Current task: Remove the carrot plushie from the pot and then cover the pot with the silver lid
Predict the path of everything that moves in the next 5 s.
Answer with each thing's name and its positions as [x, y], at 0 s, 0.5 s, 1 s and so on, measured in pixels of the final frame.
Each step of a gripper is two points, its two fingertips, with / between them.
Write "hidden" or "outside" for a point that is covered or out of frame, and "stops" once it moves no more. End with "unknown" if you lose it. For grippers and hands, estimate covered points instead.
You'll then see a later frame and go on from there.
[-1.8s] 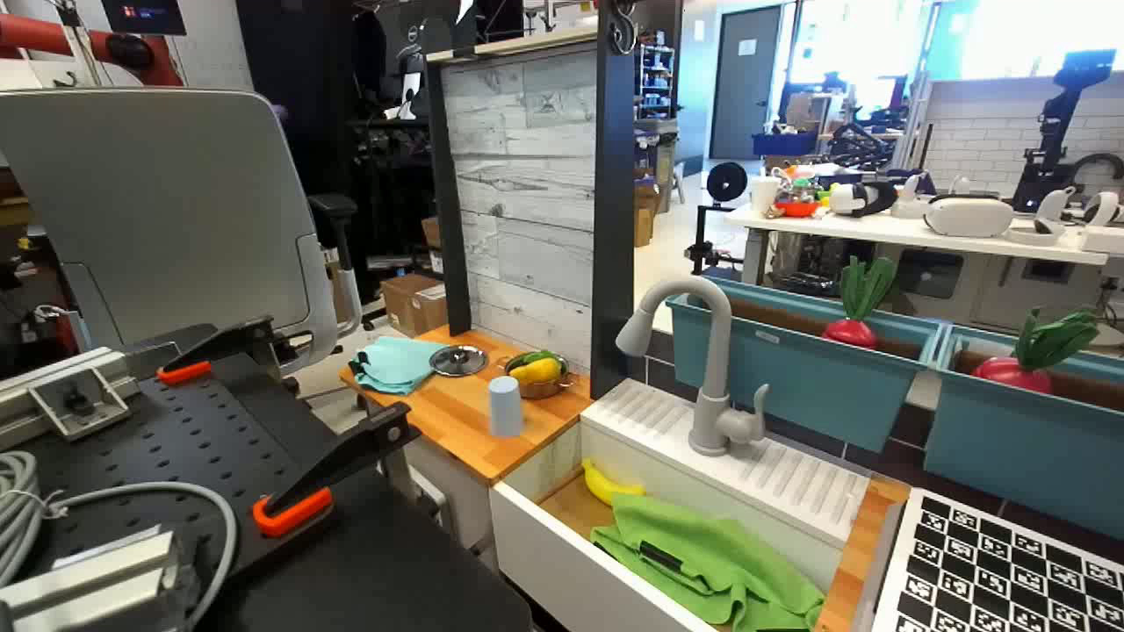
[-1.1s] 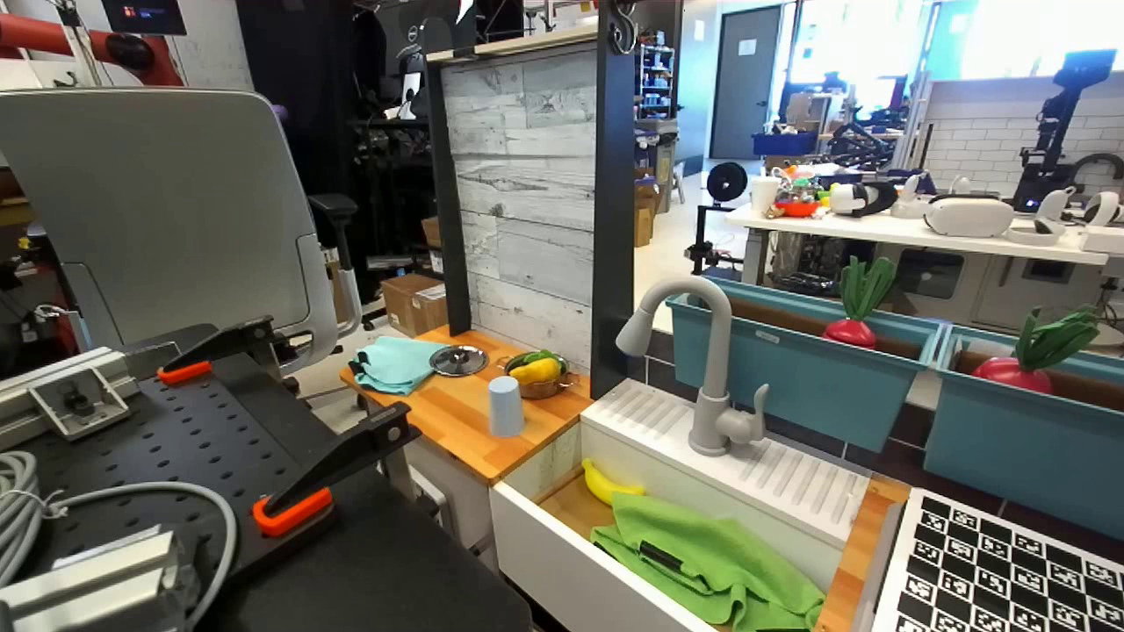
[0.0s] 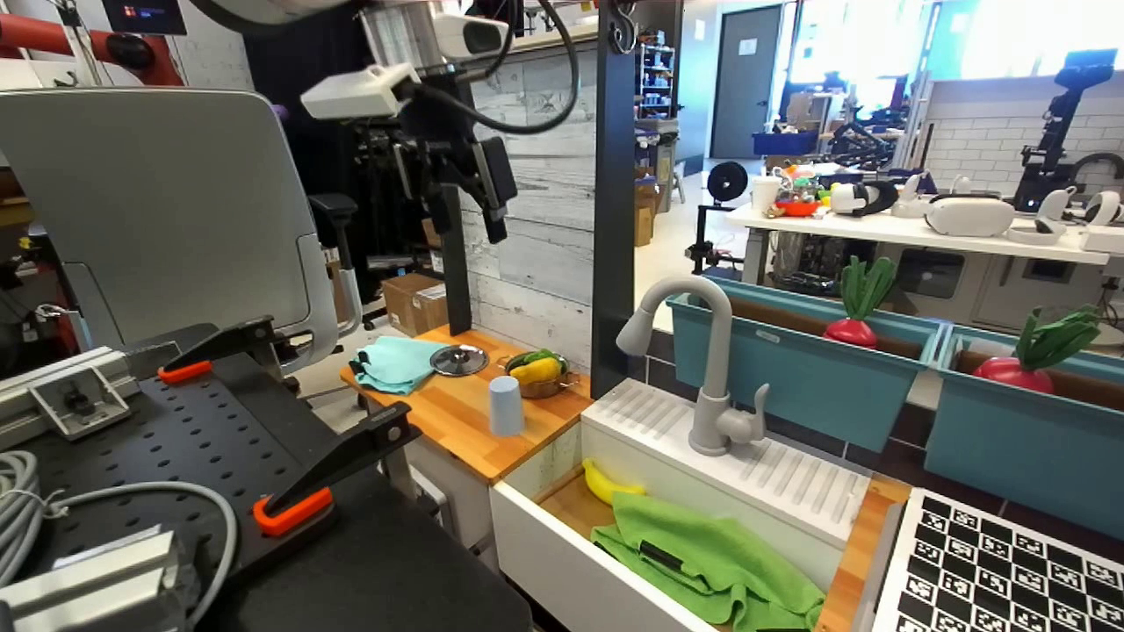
yellow-orange carrot plushie: [536, 367] [536, 367] [537, 367] [538, 367] [539, 367] [538, 359] [505, 356] [464, 358] [457, 367] [466, 382] [459, 400]
gripper: [497, 242]/[447, 234] [526, 325]/[479, 312] [538, 364]/[493, 348] [541, 386]/[509, 373] [536, 378]/[529, 375] [536, 369]/[532, 367] [496, 362]/[493, 361] [446, 359]/[442, 359] [439, 372]/[435, 372] [455, 392]/[447, 391] [475, 389]/[440, 386]

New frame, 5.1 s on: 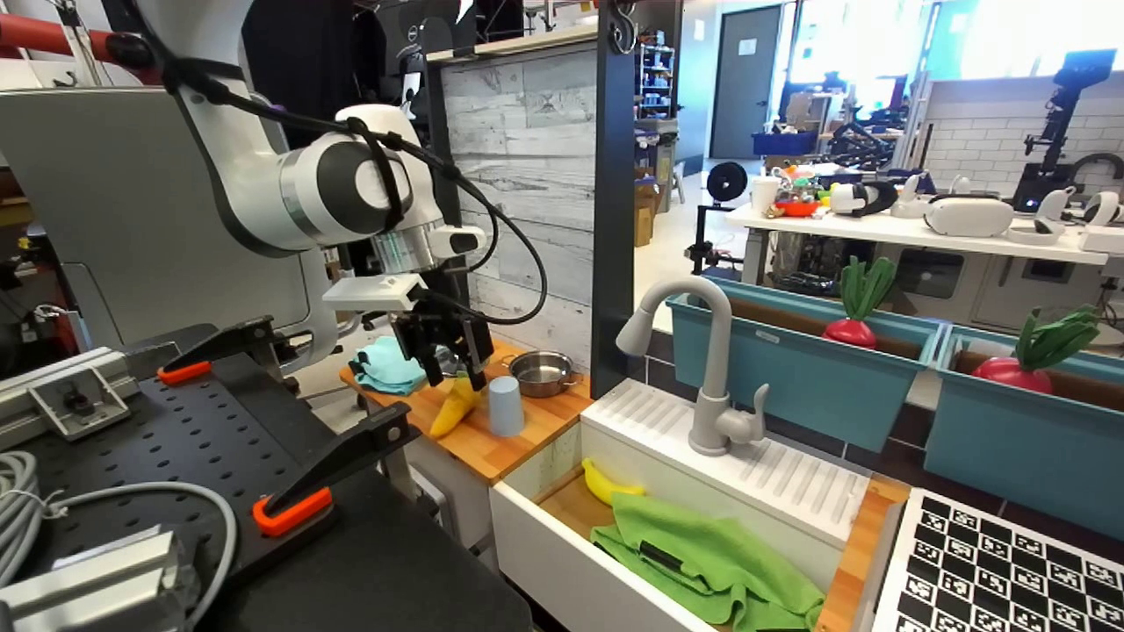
silver lid: [458, 360] [458, 360] [458, 360] [458, 360] [458, 360] [458, 360] [459, 360] [461, 360] [463, 360] [468, 353] [476, 342]
gripper: [477, 387]/[439, 384] [479, 359]/[433, 356] [462, 337]/[415, 331] [475, 334]/[429, 327] [479, 353]/[434, 345] [481, 361]/[435, 354] [479, 355]/[435, 349] [471, 361]/[451, 358] [469, 361]/[459, 359] [473, 356]/[464, 355] [480, 343]/[471, 342]

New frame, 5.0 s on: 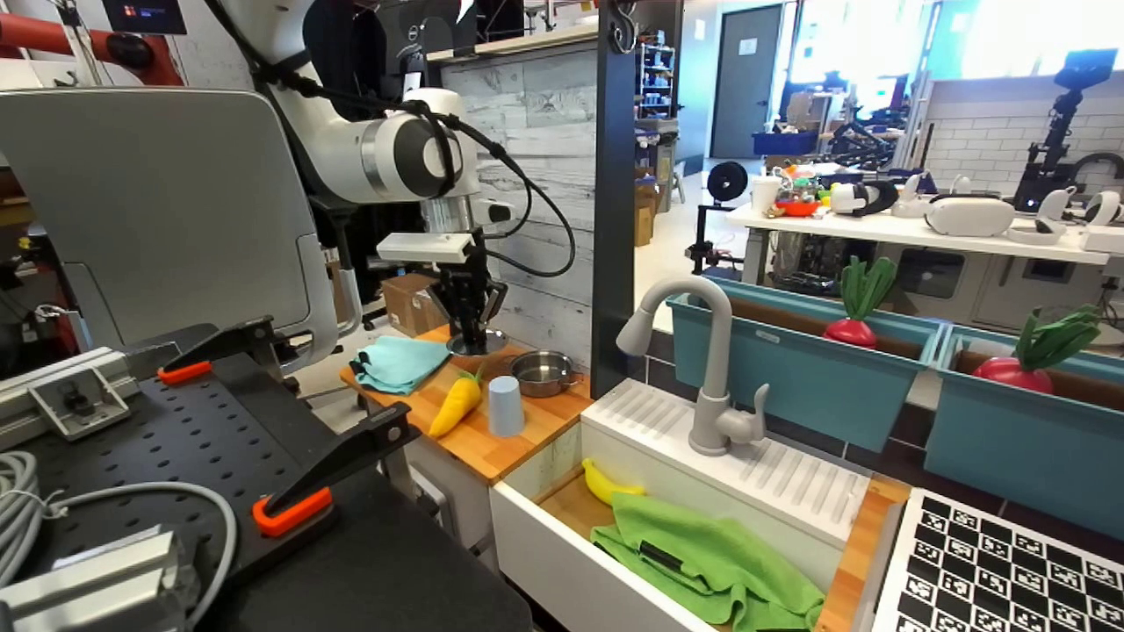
silver lid: [476, 342] [507, 346] [528, 353] [534, 363] stops
gripper: [480, 343]/[471, 342] [512, 340]/[502, 339] [533, 354]/[523, 351] [536, 365]/[527, 362] [537, 368]/[528, 365] [537, 368]/[528, 364] [535, 367]/[527, 363] [542, 365]/[534, 361] [550, 366]/[530, 355] [557, 364]/[523, 345] [556, 352]/[520, 334]

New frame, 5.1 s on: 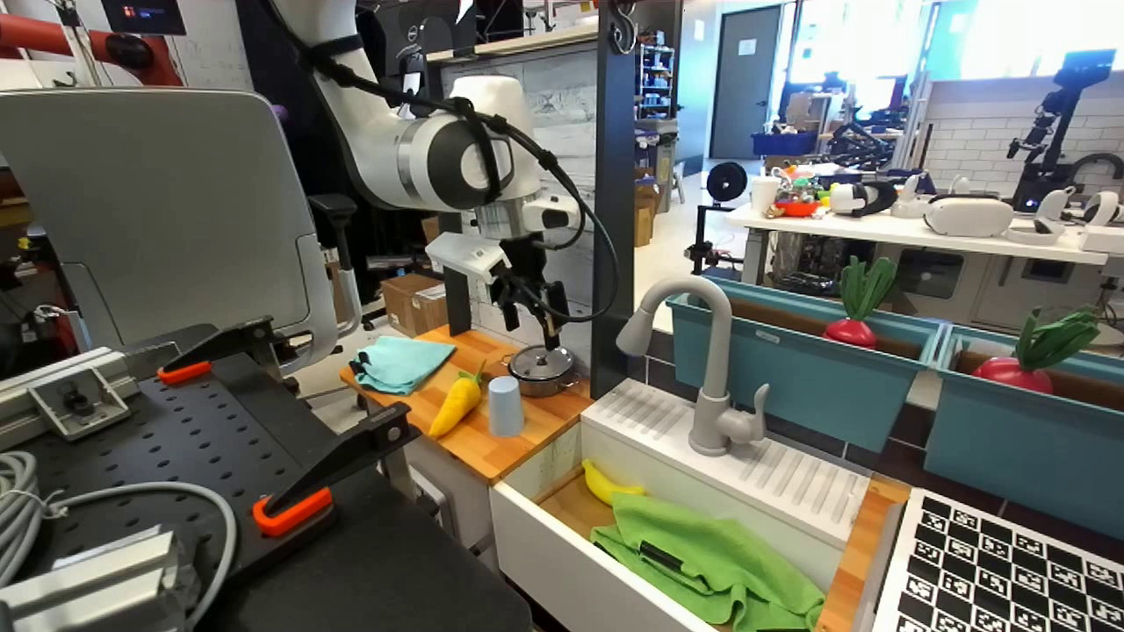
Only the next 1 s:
gripper: [552, 348]/[514, 331] [521, 330]/[475, 317] [510, 323]/[463, 311]

